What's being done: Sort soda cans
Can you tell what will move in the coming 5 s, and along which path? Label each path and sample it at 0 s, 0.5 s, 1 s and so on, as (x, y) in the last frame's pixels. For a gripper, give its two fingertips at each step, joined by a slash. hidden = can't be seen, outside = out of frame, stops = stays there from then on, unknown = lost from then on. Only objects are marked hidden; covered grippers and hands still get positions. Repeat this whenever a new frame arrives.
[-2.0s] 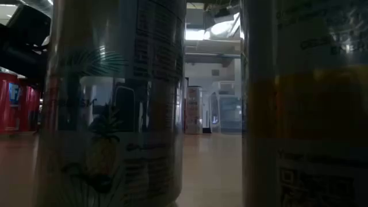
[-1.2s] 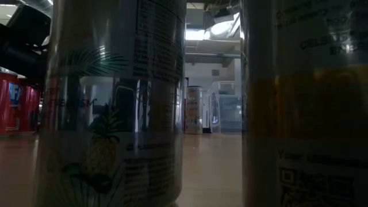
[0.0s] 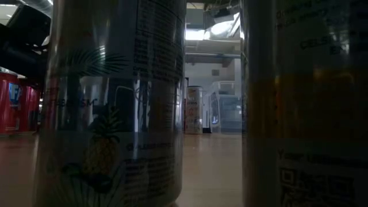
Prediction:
left gripper: (89, 85)/(101, 85) (89, 85)/(101, 85) (89, 85)/(101, 85) (89, 85)/(101, 85) (89, 85)/(101, 85) (89, 83)/(101, 83) (89, 75)/(101, 76) (89, 49)/(101, 50) (89, 43)/(101, 45) stops

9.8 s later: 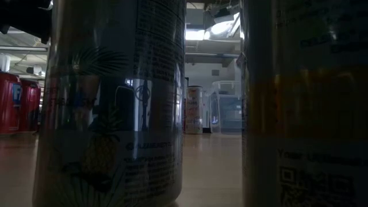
red soda can: (251, 56) (241, 82) (234, 102) (231, 105) (230, 110) (229, 114) (224, 115) stops
right gripper: outside outside (233, 93)/(245, 96) (228, 96)/(241, 99) (226, 101)/(239, 103) (224, 106)/(238, 107) (222, 105)/(237, 103) outside outside outside outside

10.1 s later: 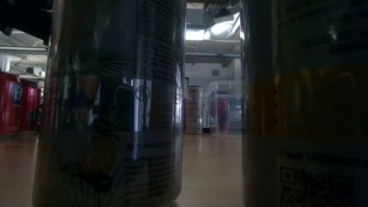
red soda can: hidden (248, 56) (242, 56) (240, 72) (240, 94) (238, 108) (237, 114) (237, 115) (240, 115) stops
left gripper: (89, 48)/(101, 51) (89, 48)/(101, 51) (89, 48)/(101, 51) (89, 48)/(101, 51) (89, 48)/(101, 51) (89, 48)/(101, 51) (89, 48)/(101, 51) (89, 48)/(101, 51) (89, 48)/(101, 50) (90, 45)/(102, 47) (92, 38)/(103, 40)
right gripper: outside outside (239, 42)/(250, 51) (237, 60)/(250, 64) (235, 84)/(248, 86) (232, 99)/(245, 101) (230, 105)/(243, 107) (229, 106)/(244, 107) (230, 102)/(249, 103) (236, 86)/(256, 86) (237, 63)/(258, 63)

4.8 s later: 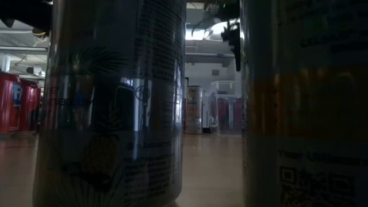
red soda can: (27, 106) (27, 106) (27, 106) (27, 106) (27, 106) (27, 106) (27, 106) (27, 106) (27, 106) (27, 106) (35, 101)
left gripper: (92, 38)/(103, 40) outside outside outside outside outside outside (39, 70)/(60, 72) (27, 81)/(49, 82) (25, 89)/(36, 89) (33, 83)/(42, 84)
right gripper: (238, 71)/(259, 71) (236, 50)/(258, 50) (238, 51)/(260, 51) (240, 59)/(262, 59) (239, 59)/(261, 59) (238, 59)/(260, 59) (237, 59)/(259, 59) (236, 59)/(258, 59) (234, 57)/(244, 59) (232, 56)/(240, 59) (232, 55)/(238, 59)

